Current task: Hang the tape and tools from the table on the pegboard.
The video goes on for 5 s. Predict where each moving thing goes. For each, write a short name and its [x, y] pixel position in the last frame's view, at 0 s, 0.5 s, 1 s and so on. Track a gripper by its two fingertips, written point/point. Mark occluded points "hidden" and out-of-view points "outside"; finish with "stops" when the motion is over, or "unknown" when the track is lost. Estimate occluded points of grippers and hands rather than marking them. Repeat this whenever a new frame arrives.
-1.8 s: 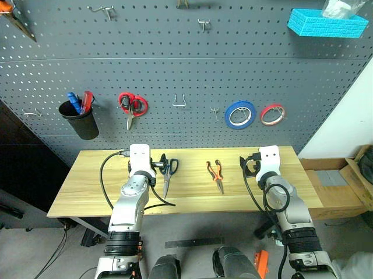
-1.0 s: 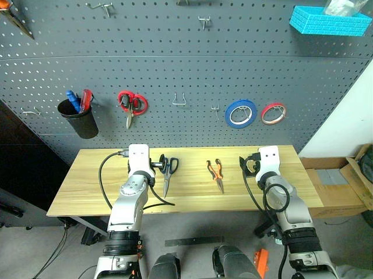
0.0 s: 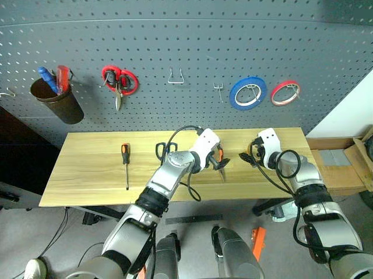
yellow tape roll: [261, 151] [263, 147] [263, 144] [266, 144] [256, 137] [241, 119] [234, 111] [224, 109] [219, 109] [222, 104] [226, 98]
blue-handled scissors: [166, 160] [165, 156] [164, 153] [164, 152] hidden [167, 162] [168, 164] [169, 167] [168, 164] [168, 159] [168, 155]
orange and black screwdriver: [126, 164] [125, 160] [123, 157] [122, 156] [124, 159] [126, 162] hidden hidden hidden [129, 162] [128, 158]
left gripper: [203, 149]/[230, 160] [210, 151]/[235, 161] [213, 150]/[238, 161] [208, 145]/[234, 155] [187, 134]/[219, 141] [175, 116]/[204, 126] [181, 111]/[210, 122] [186, 109]/[213, 119] [181, 133]/[210, 142] [171, 163]/[202, 171] [167, 157]/[198, 164]
right gripper: [239, 155]/[263, 144] [241, 152]/[266, 143] [248, 150]/[263, 145] [255, 151]/[262, 148] [242, 149]/[248, 145] [225, 134]/[230, 129] [221, 125]/[225, 120] [216, 126]/[231, 118] [213, 145]/[238, 132] [211, 158]/[235, 148] [217, 163]/[238, 152]

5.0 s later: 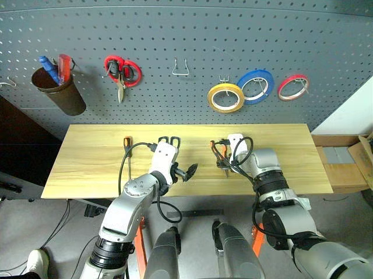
yellow tape roll: [226, 98] [221, 96] [220, 95] [223, 99] [227, 101] [229, 102] [231, 103] [233, 101] [232, 98] stops
orange and black pliers: [221, 156] [221, 155] [222, 154] [215, 142] [202, 97] [188, 49] [185, 29] [190, 28] [189, 28] [187, 22] [185, 21]
left gripper: [167, 157]/[198, 164] [167, 158]/[198, 165] [167, 158]/[198, 164] [154, 144]/[185, 150] [143, 126]/[176, 130] [145, 115]/[179, 116] [145, 107]/[181, 108] [137, 101]/[172, 103] [131, 100]/[166, 103] stops
right gripper: [217, 163]/[238, 152] [213, 156]/[232, 151] [219, 156]/[226, 153] [211, 146]/[220, 142] [197, 104]/[208, 100] [182, 60]/[195, 54] [178, 40]/[193, 34] [181, 37]/[197, 32] [181, 34]/[197, 31] [177, 27]/[194, 23] [174, 25]/[191, 21]

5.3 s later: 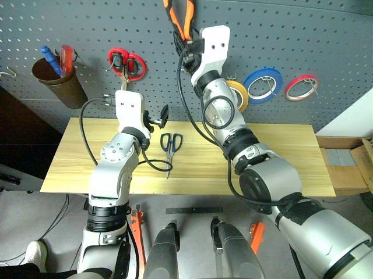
orange and black pliers: [184, 28] [183, 46] [185, 51] [185, 51] [183, 51] [181, 51] [179, 51] [177, 50] [179, 50] [182, 50] [182, 51]
blue-handled scissors: [170, 152] [170, 151] [170, 151] [170, 151] [170, 151] [168, 152] [166, 152] [162, 150] [147, 128] [130, 103] [125, 95]
left gripper: [132, 102]/[167, 105] [132, 102]/[167, 105] [134, 102]/[169, 105] [137, 126]/[171, 128] [141, 165]/[173, 165] [146, 166]/[172, 165] [153, 164]/[166, 164] [157, 161]/[160, 161] [143, 145]/[148, 146] [127, 126]/[133, 127] [122, 119]/[129, 120]
right gripper: [174, 33]/[192, 28] [172, 51]/[190, 47] [173, 67]/[200, 57] [180, 110]/[200, 92] [181, 157]/[191, 130] [182, 164]/[190, 136] [181, 164]/[189, 136] [179, 161]/[187, 131] [171, 140]/[186, 111] [166, 122]/[187, 95] [167, 120]/[188, 93]

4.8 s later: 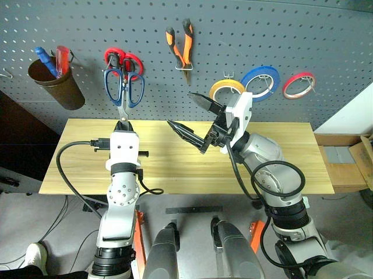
yellow tape roll: [227, 96] [227, 96] [228, 97] [228, 98] [230, 98] [228, 98] [228, 98] [229, 96] [228, 91] [228, 88] [228, 87]
orange and black pliers: [182, 51] [182, 51] [183, 52] [184, 53] [185, 53] [185, 53] [185, 53] [184, 50] [180, 42] [177, 37] [175, 36]
blue-handled scissors: [124, 96] [128, 93] [125, 90] [123, 87] [121, 86] [123, 79] [126, 77] [126, 76] [120, 70] [114, 67] [110, 66]
left gripper: [121, 120]/[127, 120] [125, 118]/[132, 119] [122, 115]/[129, 116] [120, 112]/[127, 113] [118, 111]/[126, 112] [104, 115]/[134, 117] [93, 144]/[125, 140] [105, 154]/[137, 151] [103, 152]/[134, 150] [107, 144]/[137, 141] [120, 142]/[130, 142]
right gripper: [167, 120]/[188, 93] [168, 119]/[189, 92] [169, 119]/[190, 92] [171, 118]/[192, 92] [172, 117]/[193, 92] [172, 120]/[192, 95] [170, 131]/[189, 105] [160, 155]/[174, 126] [159, 159]/[172, 130] [162, 160]/[174, 131] [163, 159]/[175, 131]

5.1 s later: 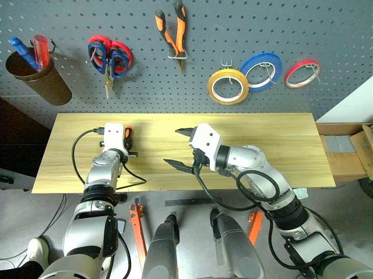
yellow tape roll: [228, 87] [231, 88] [228, 97] [228, 98] [227, 99] stops
orange and black pliers: [174, 36] [179, 36] [184, 51] [185, 53] [184, 54] [183, 54] stops
blue-handled scissors: [109, 66] [114, 65] [125, 76] [125, 77] [124, 77] [124, 78] [125, 78] [122, 78] stops
orange and black screwdriver: [125, 148] [124, 138] [60, 23] hidden hidden hidden [38, 23] [37, 26] [37, 42] [44, 68] [53, 69]
left gripper: [122, 142]/[128, 142] [121, 130]/[128, 130] [55, 17]/[66, 19] [40, 10]/[51, 11] [31, 10]/[41, 10] [32, 17]/[42, 17] [34, 24]/[43, 24] [33, 27]/[43, 27] [34, 45]/[43, 45] [36, 66]/[49, 66] [32, 62]/[59, 62]
right gripper: [163, 159]/[175, 131] [157, 153]/[170, 123] [151, 134]/[171, 106] [152, 125]/[174, 98] [155, 117]/[177, 91] [158, 118]/[179, 92] [160, 118]/[181, 93] stops

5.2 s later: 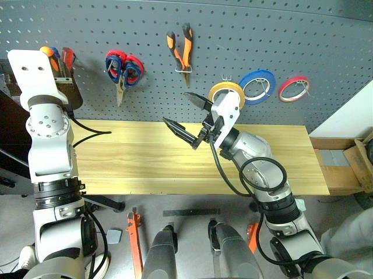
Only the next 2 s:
orange and black screwdriver: [57, 69] [52, 69] [52, 70] [60, 70] [69, 71]
left gripper: [31, 60]/[63, 60] [20, 60]/[58, 61] [25, 68]/[64, 69] [52, 90]/[94, 88] [79, 112]/[124, 108]
right gripper: [162, 118]/[184, 93] [162, 118]/[183, 93] [167, 121]/[188, 96] [178, 127]/[200, 105] [190, 134]/[212, 113]

